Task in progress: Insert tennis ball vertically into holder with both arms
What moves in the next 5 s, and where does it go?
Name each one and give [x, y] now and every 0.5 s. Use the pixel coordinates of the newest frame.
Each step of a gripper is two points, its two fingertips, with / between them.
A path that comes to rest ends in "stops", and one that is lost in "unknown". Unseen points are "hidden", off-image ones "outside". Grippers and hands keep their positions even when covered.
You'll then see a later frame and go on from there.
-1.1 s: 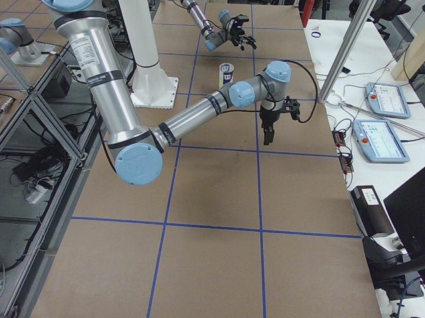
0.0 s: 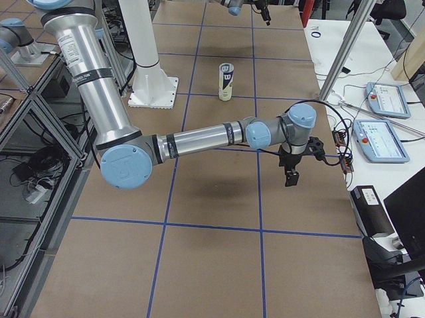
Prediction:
robot's left gripper: [271, 26]/[270, 30] [268, 14]/[268, 19] [256, 6]/[255, 9] [242, 5]/[241, 9] [239, 3]/[238, 7] outside/[236, 4] stops
robot's right gripper: [282, 167]/[288, 185] [283, 175]/[290, 194] [277, 184]/[282, 205] [268, 190]/[273, 211] [260, 188]/[264, 210] [258, 189]/[262, 211] [256, 190]/[260, 212] [250, 191]/[254, 213] [247, 191]/[250, 213] [245, 191]/[248, 213] [243, 190]/[246, 211]

